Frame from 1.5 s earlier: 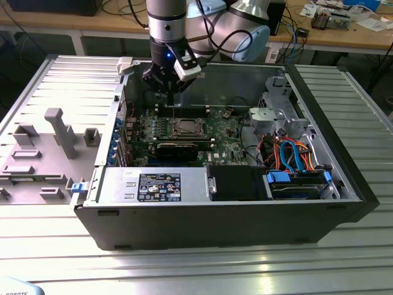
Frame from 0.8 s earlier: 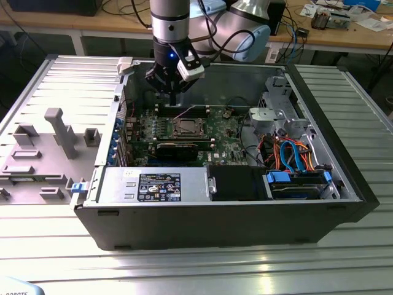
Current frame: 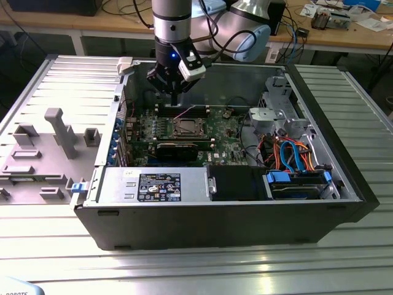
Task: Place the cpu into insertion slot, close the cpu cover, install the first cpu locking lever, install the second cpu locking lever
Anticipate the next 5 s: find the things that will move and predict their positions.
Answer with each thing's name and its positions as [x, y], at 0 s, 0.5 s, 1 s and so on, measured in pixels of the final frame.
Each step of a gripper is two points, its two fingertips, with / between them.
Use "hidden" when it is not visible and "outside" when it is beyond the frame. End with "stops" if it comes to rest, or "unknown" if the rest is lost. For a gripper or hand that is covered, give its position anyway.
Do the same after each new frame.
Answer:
gripper: [174, 104]/[174, 104] [174, 104]/[174, 104] [174, 104]/[174, 104] [175, 104]/[175, 104] [176, 106]/[176, 106] [176, 109]/[176, 109] [178, 110]/[177, 110] [180, 109]/[180, 109] [183, 109]/[182, 109] stops

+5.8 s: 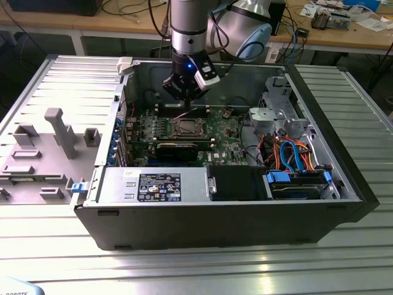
gripper: [187, 110]/[187, 110] [188, 110]/[188, 110] [189, 111]/[188, 111] [189, 111]/[189, 111] [190, 111]/[190, 111] [190, 111]/[190, 111] [190, 111]/[190, 111] [191, 111]/[190, 111] [191, 112]/[191, 112] [193, 116]/[193, 116] [193, 116]/[193, 116]

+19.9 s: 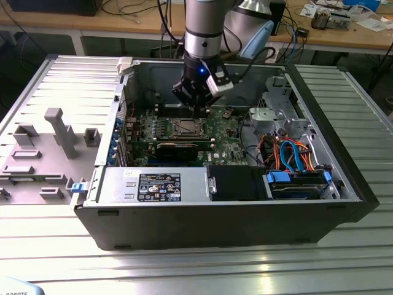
gripper: [196, 117]/[196, 117] [196, 119]/[196, 119] [196, 119]/[196, 119] [196, 118]/[196, 118] [196, 119]/[196, 119] [196, 119]/[196, 119] [197, 121]/[196, 121] [197, 122]/[196, 122] [197, 121]/[196, 121] [197, 124]/[196, 124] [196, 126]/[196, 126]

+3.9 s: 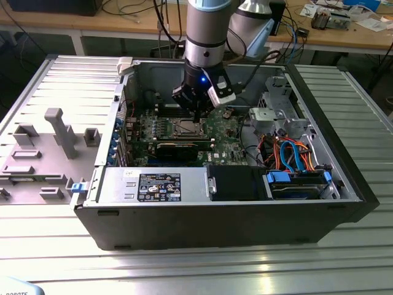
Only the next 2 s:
gripper: [197, 121]/[196, 121] [197, 123]/[196, 123] [196, 126]/[196, 126] [192, 127]/[192, 127] [191, 129]/[191, 129]

